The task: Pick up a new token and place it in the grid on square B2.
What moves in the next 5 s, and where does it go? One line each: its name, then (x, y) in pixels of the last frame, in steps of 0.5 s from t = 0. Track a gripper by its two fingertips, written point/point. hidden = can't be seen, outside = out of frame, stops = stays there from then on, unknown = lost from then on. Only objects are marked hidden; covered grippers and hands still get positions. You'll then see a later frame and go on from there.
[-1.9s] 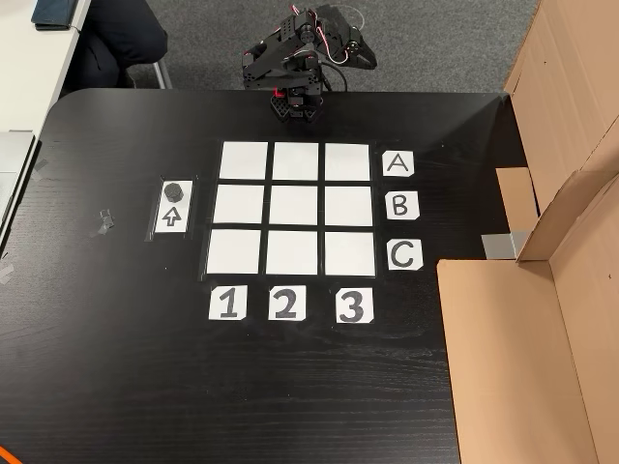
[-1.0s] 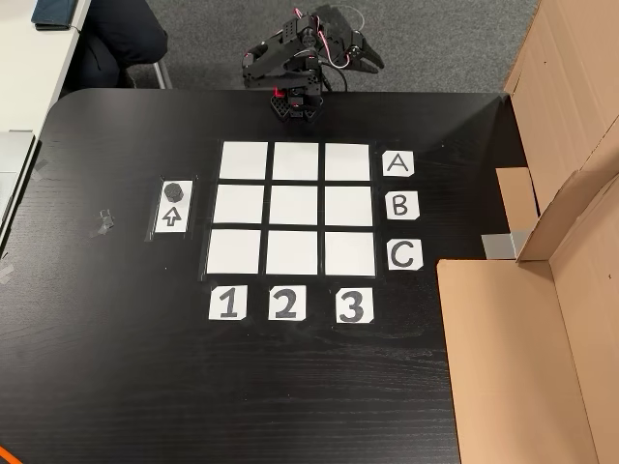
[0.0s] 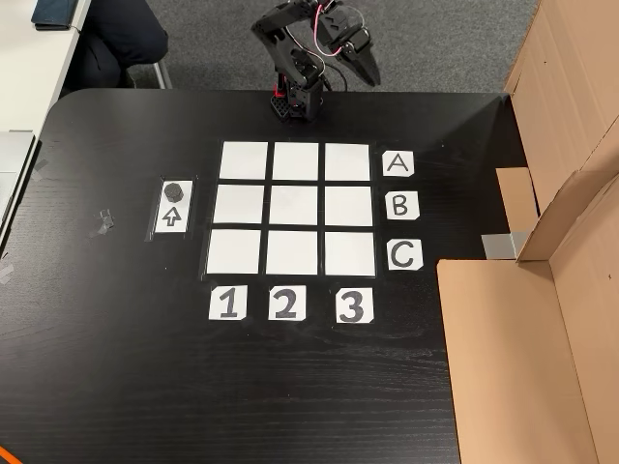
gripper: (374, 89)/(377, 88) (322, 116)/(322, 116) (240, 132)/(235, 133) (201, 140)/(186, 143) (194, 160)/(179, 165) (186, 173)/(170, 178) (182, 178)/(162, 184) (183, 182)/(162, 190) (184, 186)/(163, 194) (182, 189)/(161, 197) (185, 192)/(166, 200)

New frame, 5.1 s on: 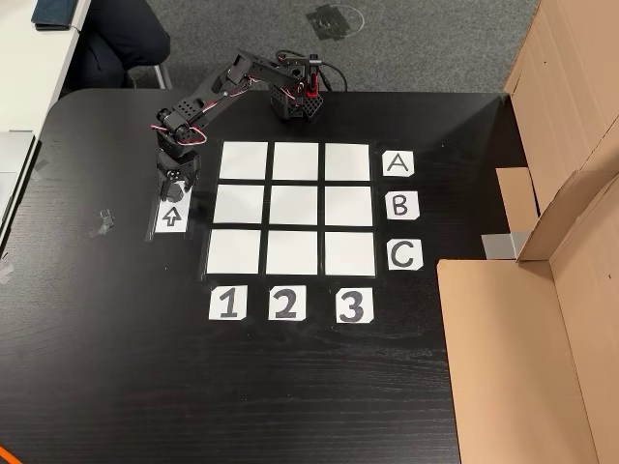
black octagonal token: (174, 192) (175, 191) (175, 191) (175, 190) (174, 186) (172, 179) (211, 175) (250, 171) (267, 175) (278, 182) (289, 188)
gripper: (185, 193)/(167, 200) (185, 193)/(170, 199) (185, 193)/(171, 198) (185, 193)/(172, 198) (181, 190)/(169, 194) (180, 185)/(166, 189) (204, 175)/(192, 179) (257, 171)/(249, 178) (301, 175)/(298, 184) (306, 180)/(304, 189) (295, 187)/(292, 198)

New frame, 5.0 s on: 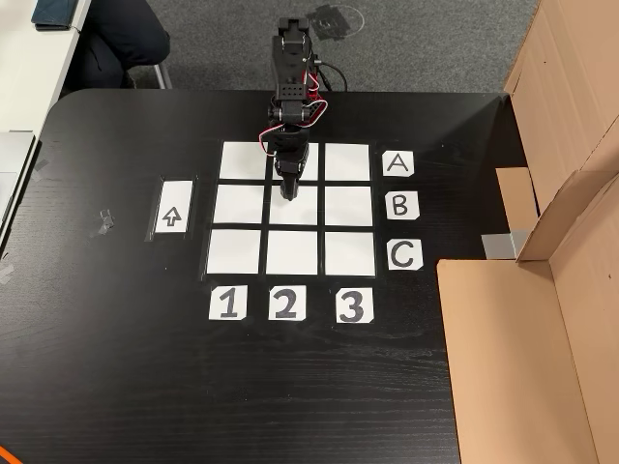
black octagonal token: (289, 188) (291, 192) (292, 196) (293, 200) stops
gripper: (295, 187)/(292, 198) (294, 191)/(290, 202) (299, 193)/(297, 204) (299, 196)/(297, 207) (299, 198)/(296, 211) (299, 197)/(293, 219) (306, 190)/(303, 215) (313, 173)/(311, 194) (326, 141)/(326, 148) (376, 79)/(385, 68) (384, 46)/(391, 34)

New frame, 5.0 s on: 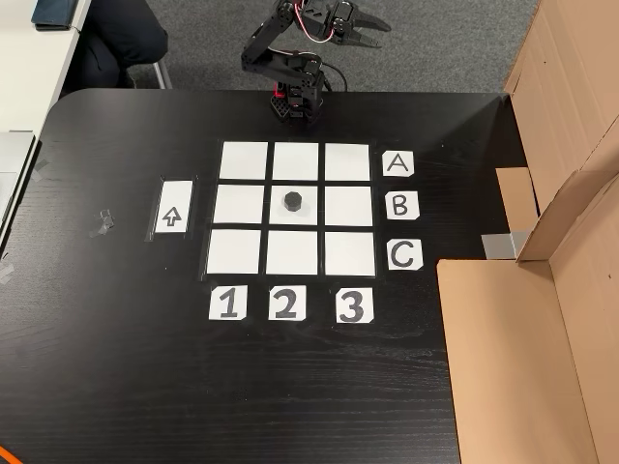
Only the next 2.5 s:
gripper: (384, 46)/(391, 34) (382, 36)/(386, 29) (381, 42)/(381, 42) (379, 50)/(379, 50) stops

